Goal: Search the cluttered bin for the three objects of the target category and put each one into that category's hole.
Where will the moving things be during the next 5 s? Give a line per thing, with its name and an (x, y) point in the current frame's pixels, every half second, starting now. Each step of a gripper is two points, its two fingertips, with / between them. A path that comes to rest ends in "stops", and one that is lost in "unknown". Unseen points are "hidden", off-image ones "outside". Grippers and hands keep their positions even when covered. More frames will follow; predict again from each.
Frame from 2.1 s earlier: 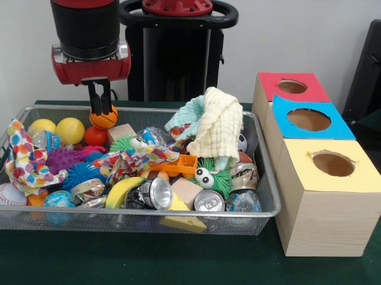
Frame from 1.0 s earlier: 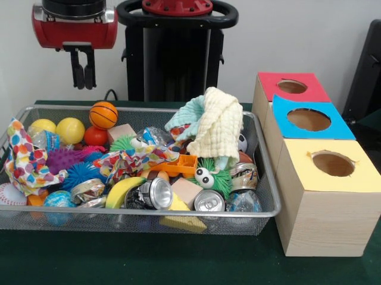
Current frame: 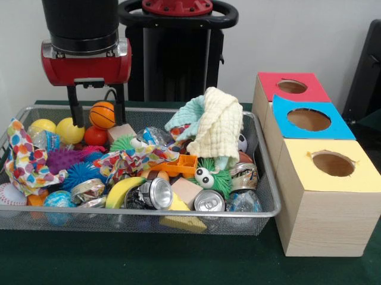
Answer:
gripper: (112, 124)/(81, 126) (111, 134)/(82, 137) (129, 145)/(102, 149) (145, 163)/(118, 166) (147, 175)/(122, 179) (130, 176)/(104, 178) (114, 172)/(89, 172) (115, 171)/(90, 172) (120, 169)/(95, 169) (126, 166)/(101, 166) (125, 164)/(101, 164)

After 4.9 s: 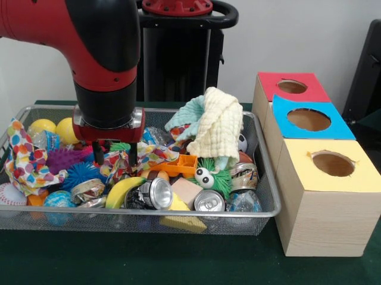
polka-dot cloth: (135, 161) (135, 159) (134, 156) (133, 155) stops
gripper: (125, 164)/(101, 164) (125, 158)/(102, 158) (132, 151)/(112, 151) (126, 154)/(126, 154) (127, 137)/(127, 137) (117, 98)/(117, 98) (123, 85)/(99, 83) (115, 105)/(93, 102) (113, 125)/(90, 122) (118, 128)/(96, 126) (118, 136)/(96, 134)

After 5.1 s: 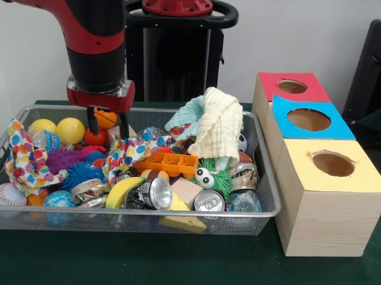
polka-dot cloth: (132, 154) (132, 154) (134, 154) (136, 157) (135, 160) (134, 162) (134, 161) (137, 149) (138, 128) (143, 118) (163, 119)
gripper: (118, 136)/(96, 134) (123, 151)/(102, 149) (137, 157)/(116, 154) (142, 160)/(121, 158) (140, 165)/(119, 163) (128, 167)/(128, 167) (129, 165)/(129, 165) (133, 147)/(133, 147) (133, 121)/(133, 121) (138, 113)/(138, 113) (158, 115)/(158, 115)

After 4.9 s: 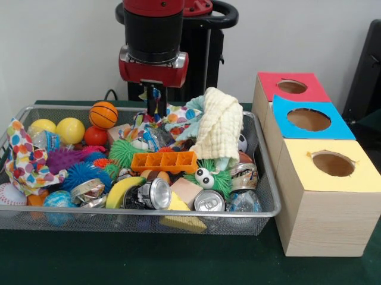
polka-dot cloth: (158, 119) (182, 120) (196, 116) (201, 115) (201, 115) (181, 137) (179, 140) stops
gripper: (156, 115)/(156, 115) (179, 115)/(179, 115) (195, 110)/(195, 110) (200, 109)/(200, 109) (198, 108)/(198, 108) (187, 110)/(170, 107) (178, 110)/(157, 105) (150, 115)/(129, 110) (122, 126)/(102, 120) (98, 139)/(77, 133) (80, 155)/(58, 149)

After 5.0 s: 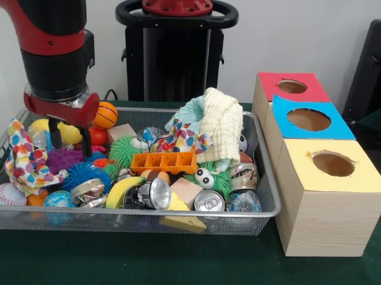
toy banana: (121, 191) (121, 191) (121, 191) (121, 191) (121, 191) (121, 191) (122, 191) (123, 191) (126, 191) (132, 191) (133, 191)
crushed black can: (148, 195) (148, 195) (148, 195) (148, 195) (148, 195) (148, 195) (149, 195) (150, 195) (155, 195) (159, 194) (160, 194)
toy hamburger: (155, 180) (155, 180) (155, 180) (155, 180) (155, 180) (155, 180) (155, 180) (155, 180) (156, 179) (160, 179) (167, 178)
crushed gold can: (89, 195) (89, 195) (89, 195) (89, 195) (89, 195) (89, 195) (89, 195) (90, 196) (92, 198) (96, 202) (96, 202)
gripper: (80, 155)/(58, 149) (83, 169)/(61, 163) (95, 176)/(73, 171) (98, 177)/(76, 173) (103, 179)/(81, 175) (116, 186)/(95, 183) (118, 188)/(97, 185) (117, 189)/(96, 186) (122, 190)/(101, 186) (138, 187)/(117, 184) (142, 186)/(120, 183)

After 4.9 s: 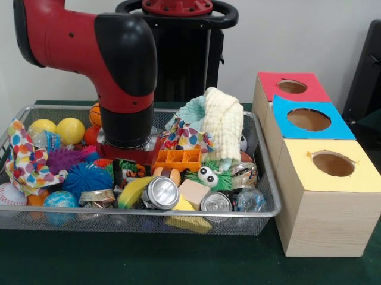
crushed black can: (160, 194) (158, 193) (149, 194) stops
gripper: (142, 186)/(120, 183) (145, 180)/(123, 176) (153, 166)/(132, 163) (150, 157)/(129, 153) (113, 149)/(92, 144) (81, 151)/(60, 145) (66, 160)/(45, 154) (73, 174)/(53, 168) (78, 177)/(59, 171) (78, 177)/(59, 171) (70, 174)/(70, 173)

